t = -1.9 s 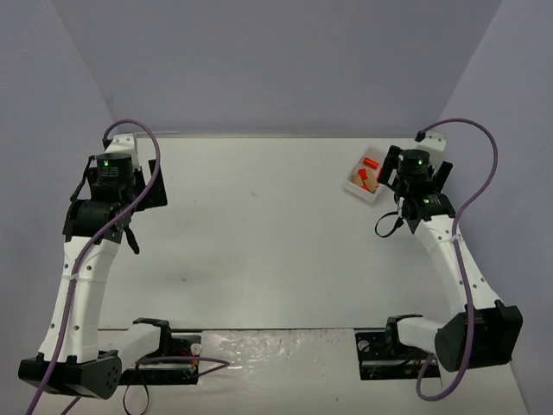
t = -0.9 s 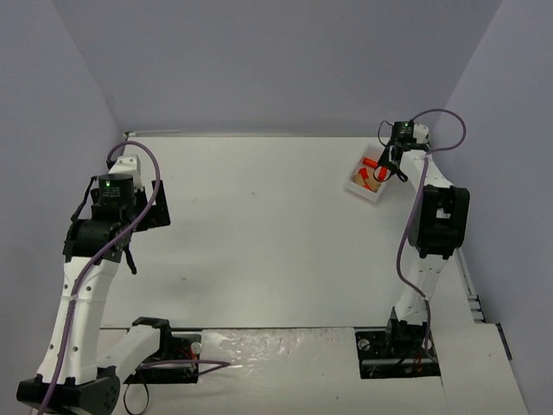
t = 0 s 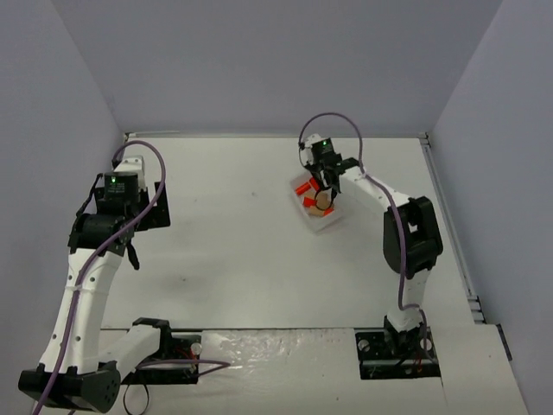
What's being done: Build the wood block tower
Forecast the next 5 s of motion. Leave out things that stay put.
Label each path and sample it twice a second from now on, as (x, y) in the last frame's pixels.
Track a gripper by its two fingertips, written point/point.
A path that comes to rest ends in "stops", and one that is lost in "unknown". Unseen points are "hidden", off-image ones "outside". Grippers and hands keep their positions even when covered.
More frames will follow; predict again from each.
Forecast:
translucent plastic bin: (315, 201) (301, 231) (291, 242) (291, 247) (293, 245) (291, 246) (288, 245) (290, 242) (289, 244) (290, 243) (305, 213)
red cylinder: (302, 188) hidden hidden hidden hidden hidden hidden hidden hidden (232, 280) (232, 283)
red cylinder: (314, 184) hidden hidden hidden hidden hidden hidden hidden hidden (268, 325) (268, 320)
red triangular block: (308, 202) hidden hidden hidden hidden hidden hidden hidden hidden hidden (251, 271)
red triangular block: (327, 210) hidden hidden (310, 261) (298, 258) (292, 258) (289, 256) hidden hidden hidden (293, 303)
short natural wood block: (316, 211) hidden hidden (233, 295) stops
short natural wood block: (324, 203) hidden hidden hidden hidden hidden hidden hidden hidden hidden (264, 289)
long natural wood plank: (321, 198) hidden hidden hidden (302, 259) (300, 261) (299, 259) (300, 258) (292, 265) hidden (254, 290)
robot's left gripper: (126, 220)/(162, 216) (126, 222)/(162, 218) (116, 227)/(153, 221) (117, 228)/(154, 220) (139, 236)/(172, 228) (154, 238)/(184, 229) (168, 241)/(195, 233) (166, 240)/(193, 232) (162, 238)/(189, 229) (169, 241)/(195, 232) (179, 254)/(203, 244)
robot's right gripper: (326, 182)/(327, 181) (297, 203)/(297, 202) (281, 235)/(281, 234) (281, 243)/(282, 242) (284, 237)/(284, 236) (279, 240)/(279, 239) (280, 237)/(280, 236) (283, 233)/(283, 233) (274, 236)/(274, 235) (281, 234)/(281, 233) (303, 200)/(303, 199)

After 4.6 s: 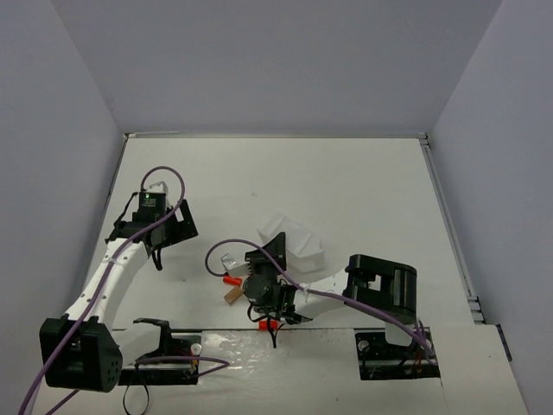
translucent plastic bin: (291, 242) (309, 206) (361, 184) (407, 166) (398, 166) stops
red cylinder: (268, 325) (268, 319) (268, 313) stops
robot's left gripper: (169, 241)/(195, 232) (179, 253)/(203, 243) (171, 231)/(197, 225) (162, 227)/(189, 223) (162, 229)/(189, 226) (164, 230)/(191, 226) (166, 236)/(193, 231) (167, 241)/(194, 235) stops
robot's right gripper: (281, 234)/(281, 233) (306, 192)/(307, 191) (386, 153)/(387, 153) (419, 159)/(420, 160) (401, 153)/(420, 157) (322, 163)/(343, 159) (270, 249)/(288, 242) (258, 267)/(273, 260) (254, 279)/(267, 272) (256, 282)/(266, 276) (258, 285)/(267, 281)

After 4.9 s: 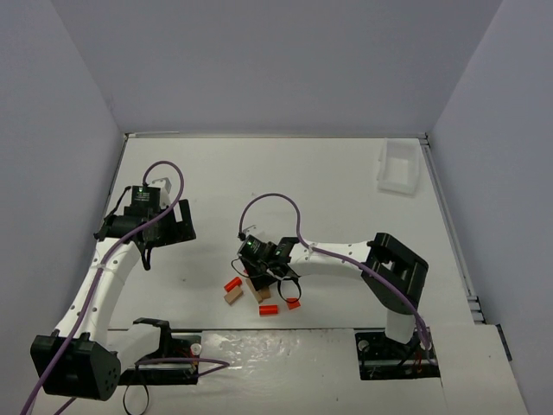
short natural wood block: (264, 290) (272, 286) hidden hidden hidden hidden hidden (289, 233) (290, 231) (293, 223) (296, 214)
robot's right gripper: (258, 285)/(267, 280) (265, 276)/(270, 273) (268, 220)/(274, 218) (274, 208)/(280, 206) (280, 220)/(286, 219) (285, 235)/(300, 231) (273, 206)/(303, 203) (277, 226)/(299, 222) (285, 230)/(296, 228) (288, 214)/(293, 214) (291, 210)/(296, 210)

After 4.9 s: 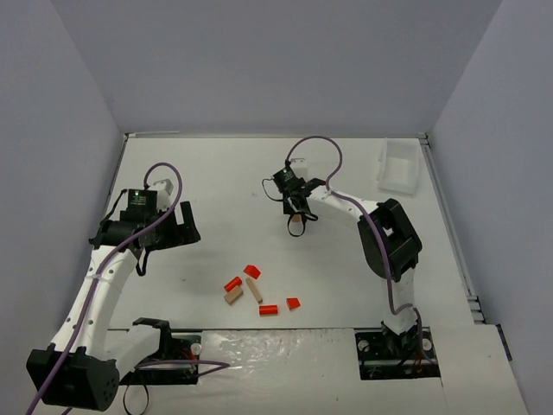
robot's left gripper: (174, 243)/(200, 238) (185, 248)/(210, 244) (219, 279)/(236, 282) (228, 297)/(244, 301) (223, 294)/(238, 299) (226, 297)/(239, 302) (228, 300)/(239, 304) (233, 304)/(238, 306) (234, 301)/(238, 303) (235, 259)/(239, 262) (248, 240)/(252, 244)
robot's right gripper: (292, 210)/(297, 210) (283, 207)/(302, 206) (306, 188)/(328, 188) (320, 195)/(341, 196) (321, 197)/(343, 197) (322, 197)/(343, 197) (321, 197)/(343, 197) (322, 199)/(343, 200) (321, 199)/(342, 198) (299, 180)/(318, 178) (275, 199)/(288, 197)

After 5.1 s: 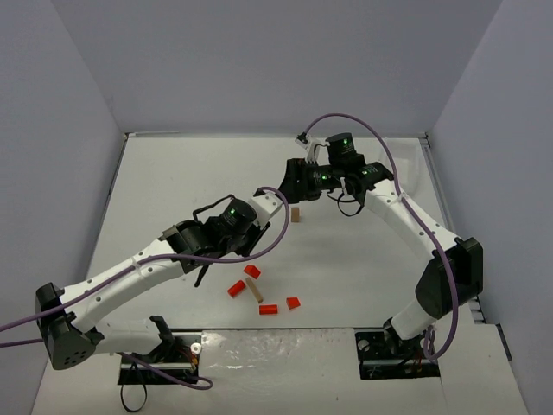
short natural wood block: hidden hidden hidden hidden (307, 195) hidden hidden (316, 212) stops
robot's left gripper: (252, 237)/(256, 241) (259, 228)/(263, 232) (259, 224)/(263, 227) (259, 223)/(264, 227) (221, 214)/(248, 225) (187, 225)/(216, 228) stops
robot's right gripper: (271, 203)/(283, 201) (263, 210)/(273, 208) (261, 215)/(267, 213) (264, 213)/(267, 212) (305, 192)/(310, 192) (324, 203)/(329, 202) (317, 207)/(322, 207) (313, 210)/(318, 211) stops

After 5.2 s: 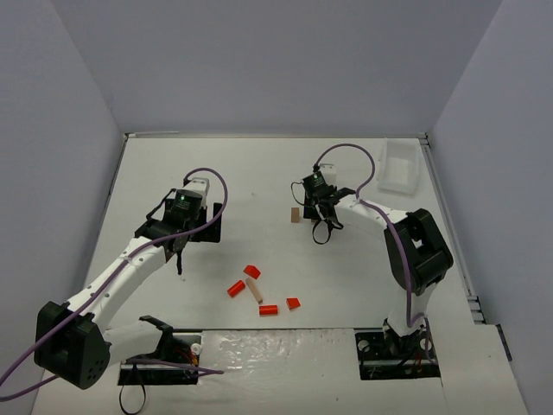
long natural wood plank: (254, 290) (254, 290) (254, 290) (254, 290) (254, 290) (254, 289) (253, 285) hidden hidden hidden (284, 251)
robot's left gripper: (187, 228)/(216, 231) (189, 229)/(218, 232) (192, 242)/(221, 244) (186, 240)/(215, 237) (181, 245)/(211, 242) (177, 245)/(207, 241) (175, 241)/(205, 236) (170, 235)/(201, 230) stops
robot's right gripper: (311, 214)/(320, 215) (309, 206)/(322, 207) (304, 197)/(315, 196) (265, 259)/(273, 253) (253, 293)/(259, 286) (249, 296)/(253, 291) (252, 283)/(253, 281) (279, 242)/(280, 240) (282, 250)/(284, 247) (277, 258)/(283, 251) (278, 252)/(289, 241)

